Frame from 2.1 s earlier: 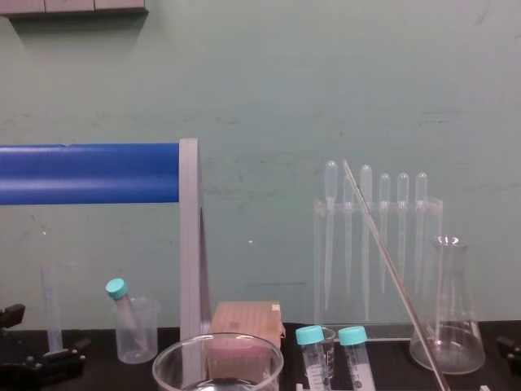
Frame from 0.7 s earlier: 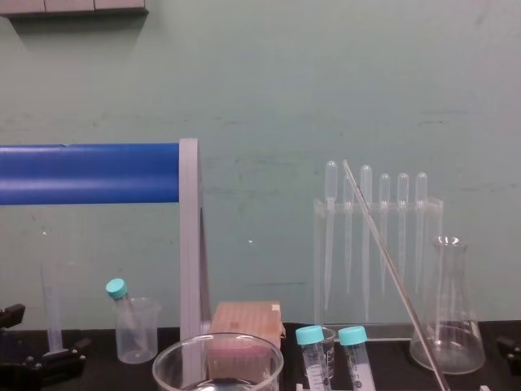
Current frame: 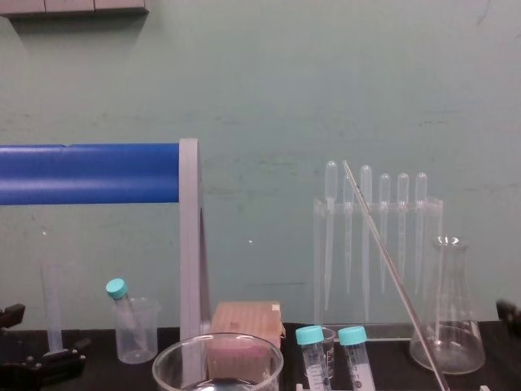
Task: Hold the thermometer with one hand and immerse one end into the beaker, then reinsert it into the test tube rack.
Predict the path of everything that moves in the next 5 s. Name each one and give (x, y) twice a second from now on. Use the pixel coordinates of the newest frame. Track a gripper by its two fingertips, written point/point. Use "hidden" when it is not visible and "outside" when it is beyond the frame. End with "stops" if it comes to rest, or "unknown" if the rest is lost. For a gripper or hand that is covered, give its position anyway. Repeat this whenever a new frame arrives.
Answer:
glass thermometer with red bulb: (414, 316) (414, 316) (414, 316) (414, 316) (414, 316) (414, 316) (414, 316) (414, 316) (414, 316) (415, 316) (419, 284)
right gripper: (500, 309)/(519, 300) (416, 160)/(474, 151) (348, 161)/(405, 156) (339, 215)/(396, 207) (337, 235)/(393, 226) (335, 237)/(390, 228) (334, 238)/(386, 229) (342, 236)/(377, 230) (354, 234)/(365, 232) (360, 234)/(364, 232) (368, 194)/(372, 192)

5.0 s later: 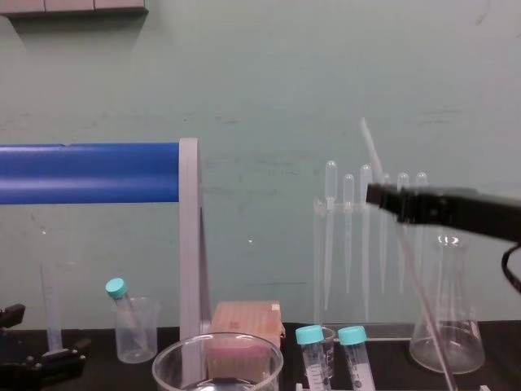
glass thermometer with red bulb: (419, 284) (384, 157) (338, 59) (257, 91) (211, 165) (198, 215) (193, 253) (194, 259) stops
right gripper: (368, 194)/(372, 192) outside outside outside (178, 55)/(185, 57) (160, 123)/(167, 124) (155, 168)/(161, 167) (155, 174)/(161, 173) stops

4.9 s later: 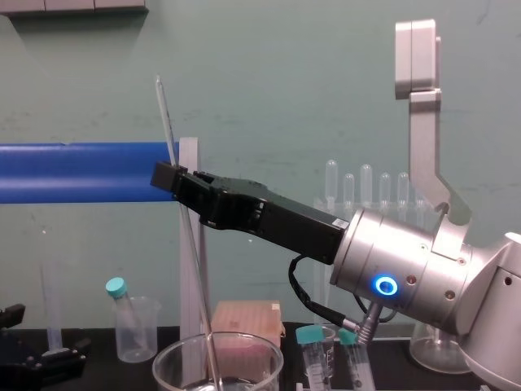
glass thermometer with red bulb: (194, 259) (194, 259) (194, 259) (194, 259) (194, 259) (194, 259) (194, 259) (194, 259) (194, 259) (194, 254) (196, 231)
right gripper: (155, 174)/(161, 173) (155, 174)/(161, 173) (155, 174)/(161, 173) (155, 174)/(161, 173) (155, 174)/(161, 173) (155, 174)/(161, 173) (155, 174)/(161, 173) (155, 174)/(161, 173) (155, 174)/(161, 173) (155, 169)/(162, 168) (157, 142)/(164, 142)

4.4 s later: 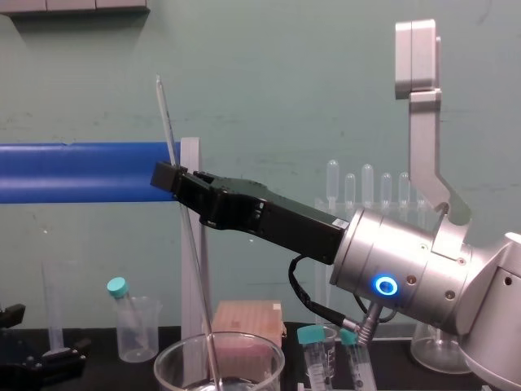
glass thermometer with red bulb: (194, 259) (196, 236) (198, 212) (209, 168) (317, 79) (440, 100) (473, 156) (459, 199) (445, 242) (439, 270) (438, 289)
right gripper: (155, 174)/(161, 173) (157, 148)/(164, 147) (159, 121)/(166, 121) (174, 66)/(181, 67) outside (457, 7)/(462, 8) (446, 39)/(452, 39) (429, 92)/(435, 92) (412, 144)/(418, 144) (403, 178)/(409, 177) (399, 198)/(405, 197)

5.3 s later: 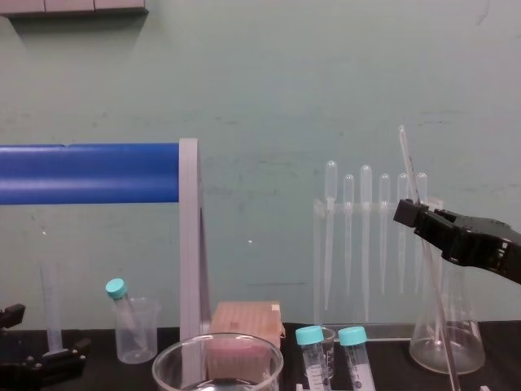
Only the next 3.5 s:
glass thermometer with red bulb: (438, 301) (426, 308) (414, 316) stops
right gripper: (397, 210)/(403, 209) (391, 210)/(406, 209) (385, 209)/(409, 208) (378, 209)/(416, 206) (377, 208)/(423, 204) (418, 237)/(456, 233) (459, 266)/(488, 261) (500, 296)/(519, 289)

